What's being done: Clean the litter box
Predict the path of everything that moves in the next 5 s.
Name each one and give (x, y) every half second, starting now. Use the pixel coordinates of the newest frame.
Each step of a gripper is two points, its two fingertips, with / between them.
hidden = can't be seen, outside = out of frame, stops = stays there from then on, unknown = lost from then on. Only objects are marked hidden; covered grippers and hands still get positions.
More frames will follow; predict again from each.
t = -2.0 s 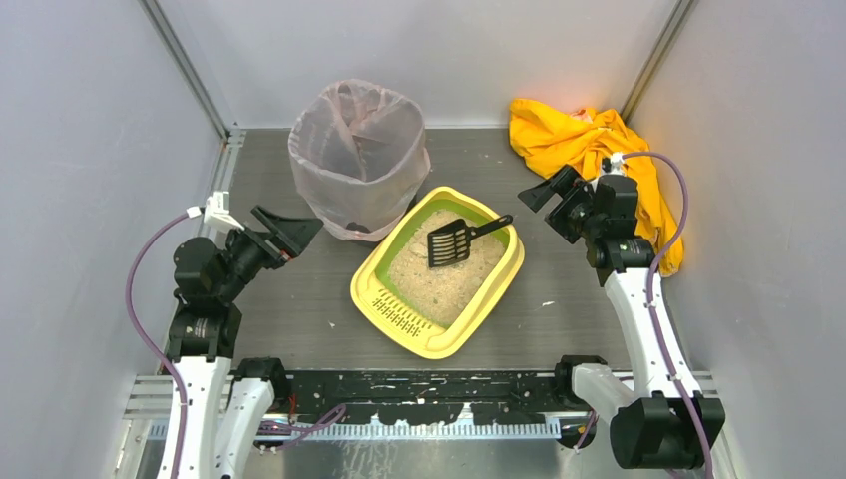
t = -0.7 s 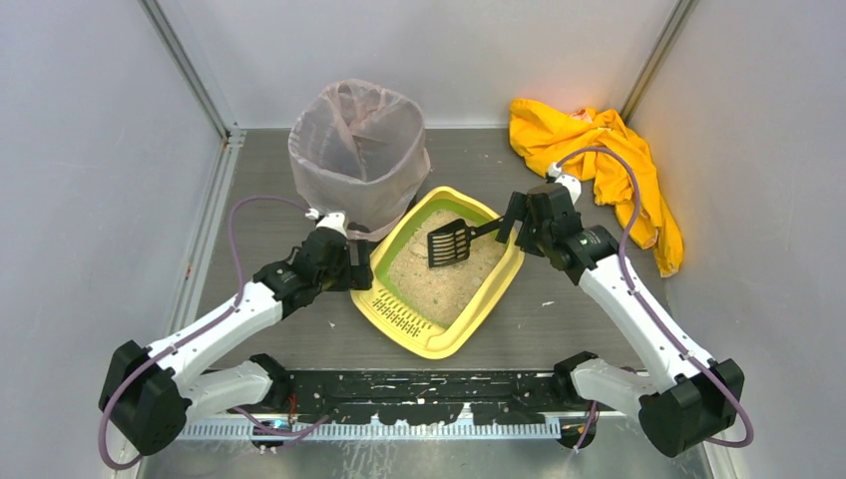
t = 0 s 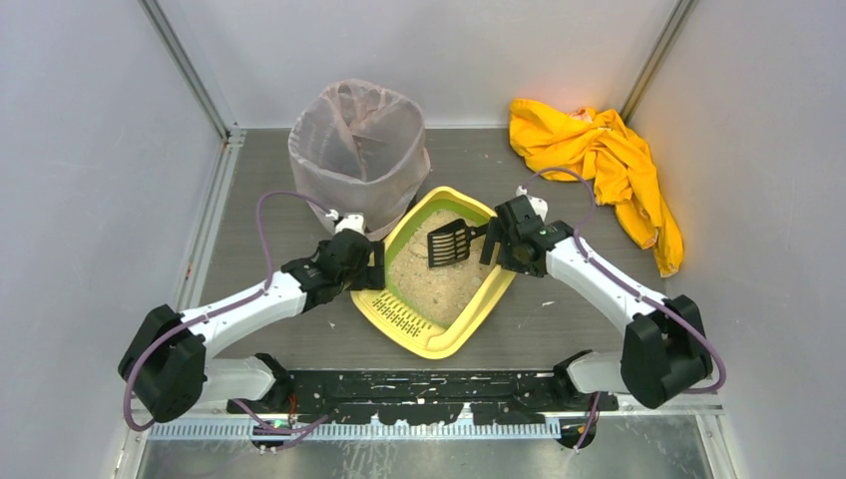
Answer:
yellow litter box: (438, 271) (445, 266) (465, 248) (474, 238) (477, 241) (482, 244) (486, 248) (491, 256) (493, 265) stops
black slotted scoop: (461, 241) (467, 235) (481, 218) (484, 211) (489, 213) (493, 215) (496, 218) (498, 225) (500, 231) stops
bin with translucent liner: (360, 159) (360, 159) (368, 151) (374, 148) stops
beige litter clump: (418, 249) (424, 244) (440, 232) hidden hidden hidden hidden hidden hidden hidden hidden
robot's left gripper: (346, 274)/(382, 275) (365, 276)/(400, 281) (391, 261)/(426, 264) (399, 257)/(434, 259) (406, 259)/(441, 261) (411, 263)/(446, 266) (419, 269)/(455, 273) (423, 276)/(460, 281) (425, 286)/(462, 292) (420, 289)/(458, 297) (412, 278)/(449, 292)
robot's right gripper: (487, 262)/(524, 270) (489, 256)/(524, 266) (506, 230)/(540, 244) (515, 222)/(549, 233) (510, 217)/(546, 229) (514, 219)/(552, 230) (520, 212)/(559, 226) (524, 201)/(563, 217) (521, 194)/(558, 211) (514, 197)/(551, 213) (512, 200)/(549, 215)

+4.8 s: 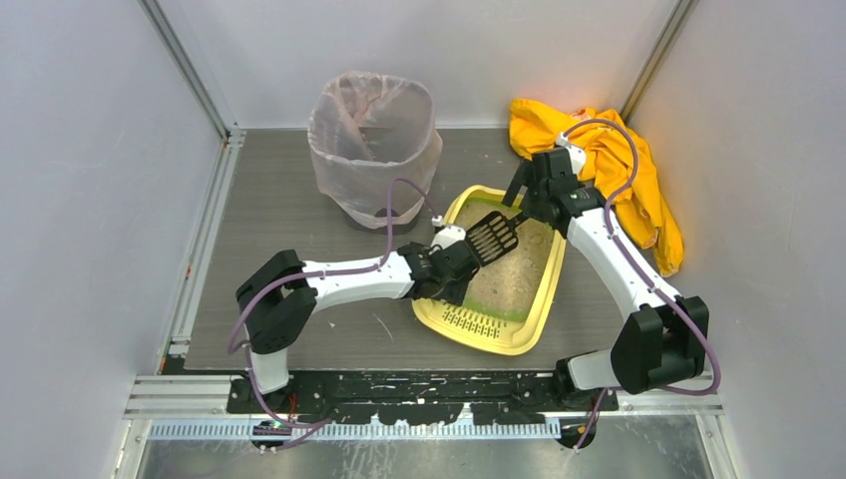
robot's left gripper: (416, 282)/(453, 294) (404, 271)/(440, 287) (413, 244)/(450, 262) (413, 230)/(449, 246) (424, 216)/(460, 231) (424, 206)/(459, 220) (425, 200)/(459, 214) (427, 197)/(461, 210) stops
robot's right gripper: (512, 200)/(549, 215) (515, 195)/(552, 210) (531, 202)/(569, 218) (537, 222)/(574, 237) (540, 234)/(576, 249) (547, 232)/(581, 250) (546, 229)/(579, 248) (545, 227)/(578, 246) (545, 224)/(578, 243) (546, 223)/(579, 242) (550, 218)/(582, 238)

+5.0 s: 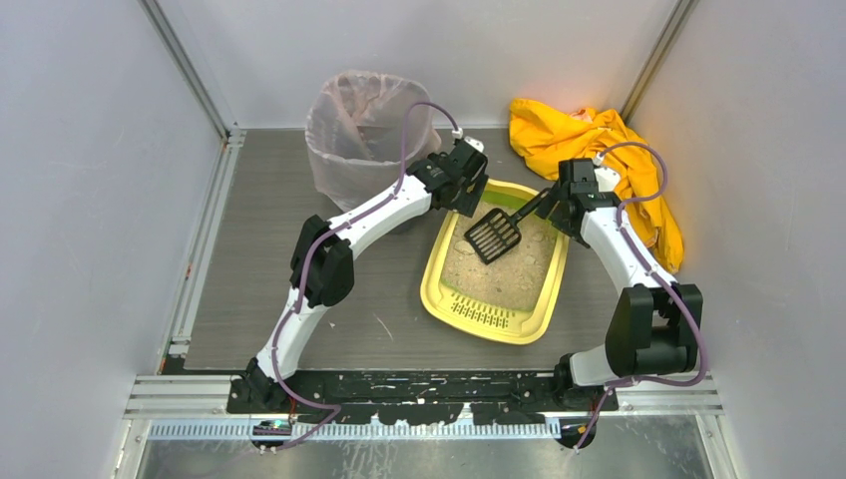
black slotted scoop: (502, 228) (502, 228) (502, 228) (502, 228) (502, 228) (502, 228) (502, 228) (505, 229) (509, 229) (515, 223) (514, 212)
robot's left gripper: (430, 192)/(463, 205) (430, 194)/(465, 208) (431, 199)/(466, 211) (427, 200)/(461, 215) (424, 204)/(458, 220) (426, 205)/(460, 222) (433, 208)/(468, 226) (427, 215)/(463, 235) (418, 217)/(454, 236) (412, 215)/(450, 231) (442, 219)/(471, 234)
robot's right gripper: (550, 218)/(582, 238) (550, 215)/(582, 236) (548, 212)/(580, 233) (552, 206)/(585, 229) (521, 202)/(552, 218) (515, 206)/(544, 221) (513, 203)/(539, 217) (517, 207)/(526, 213) (517, 204)/(527, 210) (525, 197)/(535, 202) (528, 179)/(539, 185)

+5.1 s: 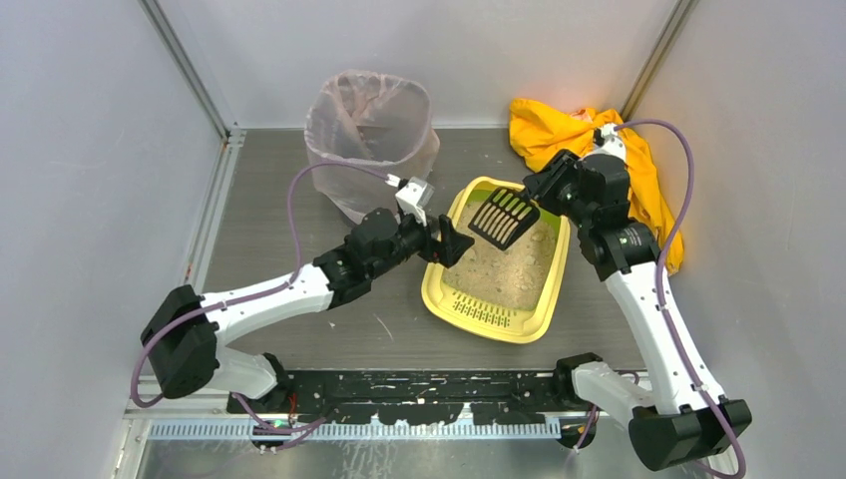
black slotted scoop: (514, 210) (512, 212) (508, 208) (489, 211) (489, 196) (487, 218) (482, 226) (482, 228) (484, 226) (499, 216) (518, 203)
robot's left gripper: (445, 221)/(472, 236) (475, 221)/(491, 228) (487, 232)/(487, 232) (457, 232)/(458, 232) (457, 221)/(458, 221) (455, 246)/(456, 246) (452, 253)/(452, 253) (452, 253)/(452, 253) (452, 252)/(452, 251) (442, 248)/(452, 245) (378, 244)/(411, 248)
robot's right gripper: (527, 179)/(537, 185) (523, 178)/(533, 183) (524, 178)/(533, 183) (515, 182)/(543, 188) (515, 201)/(543, 194) (514, 196)/(530, 193) (516, 195)/(529, 191) (515, 200)/(530, 196) (516, 201)/(530, 197) (526, 195)/(531, 194) (543, 182)/(549, 184)

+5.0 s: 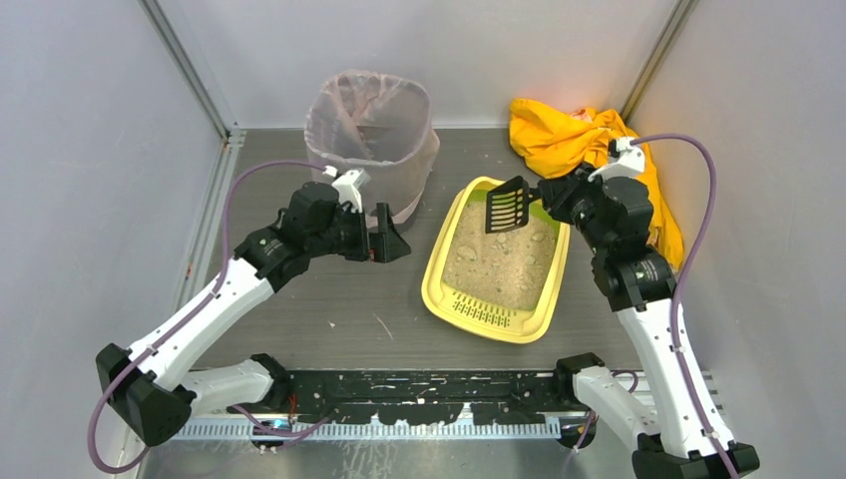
black slotted scoop: (520, 202) (516, 211) (520, 212) (511, 216) (496, 229) (491, 236) (486, 243) (482, 251) (483, 251) (490, 245) (505, 229)
robot's left gripper: (377, 244)/(409, 247) (365, 232)/(396, 228) (373, 229)/(403, 225) (366, 225)/(398, 222) (368, 227)/(399, 224) (371, 230)/(402, 226) (375, 231)/(405, 227) stops
robot's right gripper: (543, 182)/(549, 184) (534, 192)/(540, 194) (534, 191)/(541, 193) (526, 191)/(532, 193) (504, 206)/(510, 207) (497, 218)/(503, 219) (493, 221)/(498, 223) (498, 237)/(502, 240) (505, 235)/(509, 238) (513, 229)/(517, 232) (535, 215)/(538, 218)

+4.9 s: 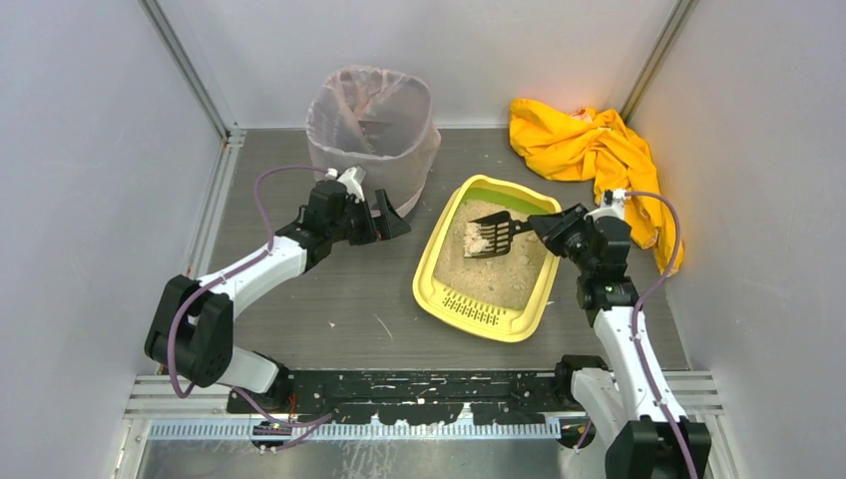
black slotted scoop: (502, 232) (511, 222) (512, 222) (517, 220) (507, 224) (506, 226) (511, 213) (513, 169) (483, 102) (419, 94) (378, 114)
beige litter clump: (473, 242) (482, 231) (484, 229) (495, 227) (487, 232) (484, 233) (488, 220) (491, 178) (465, 113) (397, 113) hidden
robot's right gripper: (531, 217)/(535, 221) (557, 209)/(559, 212) (550, 216)/(550, 219) (558, 211)/(558, 215) (548, 214)/(548, 218) (547, 215)/(548, 218) (550, 212)/(551, 216) (559, 160)/(559, 164) (529, 87)/(529, 91) (443, 63)/(446, 66) (377, 90)/(382, 89)

